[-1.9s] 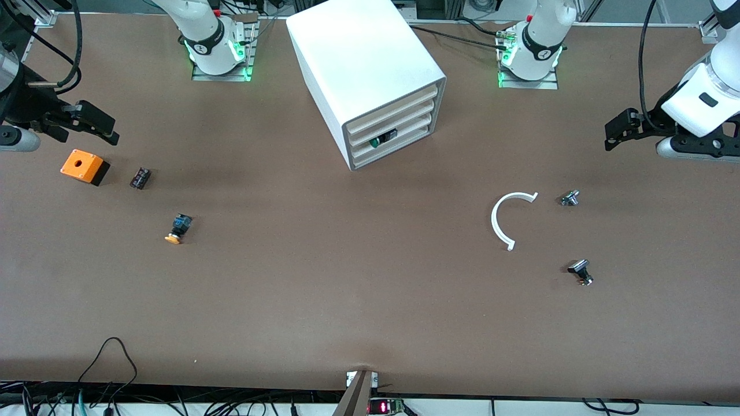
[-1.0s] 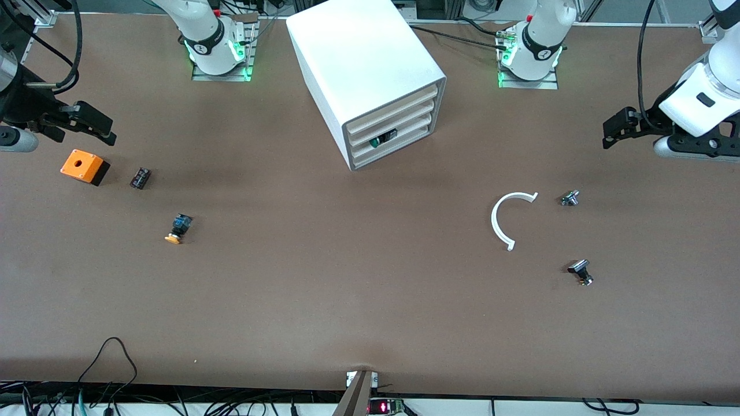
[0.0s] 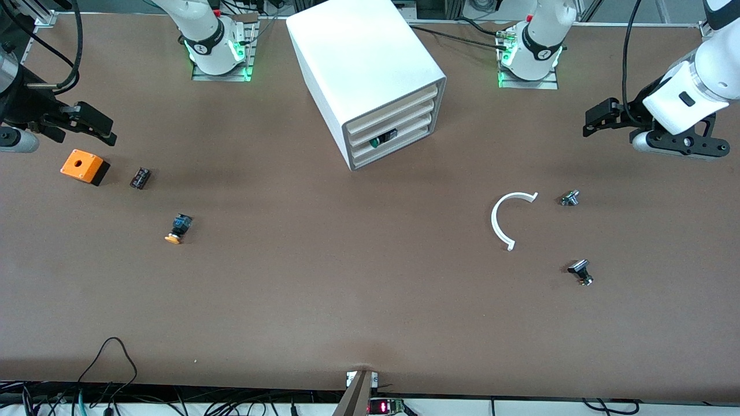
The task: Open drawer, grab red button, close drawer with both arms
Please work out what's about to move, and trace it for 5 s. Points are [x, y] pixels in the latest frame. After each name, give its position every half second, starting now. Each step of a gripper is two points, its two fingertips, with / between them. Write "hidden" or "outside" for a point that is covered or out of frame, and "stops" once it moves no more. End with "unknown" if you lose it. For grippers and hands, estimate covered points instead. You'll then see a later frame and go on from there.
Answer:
white drawer: [375, 86] [375, 86] [375, 86] [375, 86] [375, 86] [375, 86] [375, 86] [375, 86] [376, 89] [384, 104] [396, 125]
red button: hidden hidden hidden hidden hidden hidden hidden hidden [375, 127] [381, 136] [392, 153]
robot's left gripper: [585, 133]/[627, 139] [591, 142]/[636, 149] [528, 136]/[560, 151] [462, 152]/[478, 168] [434, 137]/[442, 155] [418, 125]/[421, 139] [411, 117]/[413, 127] [406, 113]/[407, 121] [404, 117]/[404, 120] [419, 142]/[420, 145] [433, 162]/[434, 166]
robot's right gripper: [65, 139]/[112, 142] [81, 150]/[126, 153] [117, 178]/[158, 180] [160, 188]/[199, 192] [192, 190]/[227, 199] [211, 187]/[244, 199] [239, 185]/[272, 201] [253, 189]/[285, 207] [266, 192]/[297, 211] [286, 192]/[316, 213] [333, 178]/[361, 202]

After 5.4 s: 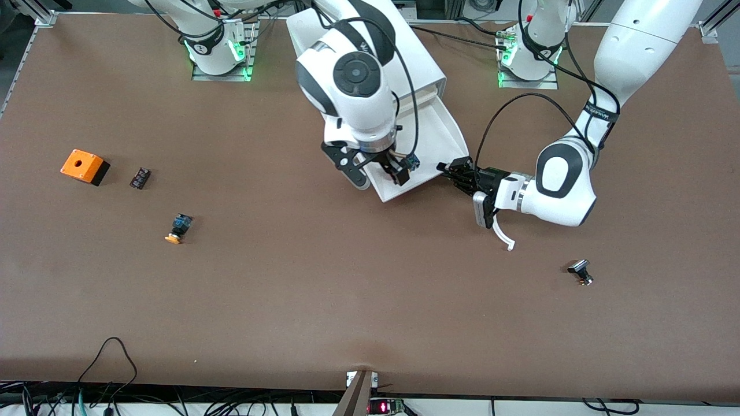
red button: [402, 168] [401, 171] [401, 171] [398, 172] [379, 182] [282, 205] [201, 239] [193, 241] [202, 235] stops
robot's left gripper: [437, 167]/[438, 171] [458, 168]/[464, 186] [481, 167]/[493, 187] [497, 166]/[517, 185] [505, 159]/[538, 178] [518, 171]/[555, 187] [485, 192]/[524, 193] [459, 202]/[495, 195] [442, 207]/[474, 198] [421, 194]/[450, 182] [410, 180]/[440, 167]
robot's right gripper: [371, 157]/[395, 181] [390, 151]/[412, 175] [398, 156]/[418, 179] [405, 163]/[414, 173] [380, 175]/[391, 186] [281, 188]/[297, 195] [188, 231]/[205, 232] [188, 238]/[202, 238] [199, 226]/[211, 227] [188, 231]/[213, 234] [142, 240]/[176, 239]

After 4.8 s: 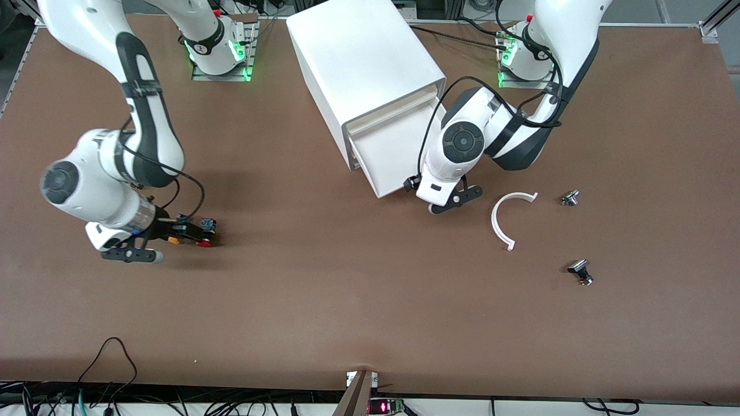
white drawer: [402, 140] [394, 125] [389, 114] [384, 104] [379, 95] [376, 88] stops
robot's left gripper: [413, 185]/[443, 173] [405, 171]/[434, 158] [396, 158]/[425, 145] [394, 152]/[423, 139] [389, 144]/[418, 131] [386, 140]/[415, 128] [393, 139]/[422, 127] [458, 155]/[495, 147] [545, 165]/[591, 169] [617, 156]/[667, 165] [612, 155]/[660, 161]
robot's right gripper: [166, 237]/[197, 239] [117, 224]/[153, 222] [89, 182]/[129, 184] [74, 173]/[119, 175] [76, 174]/[121, 176] [79, 173]/[125, 174] [83, 170]/[131, 172] [71, 162]/[119, 166] [62, 154]/[110, 157] stops

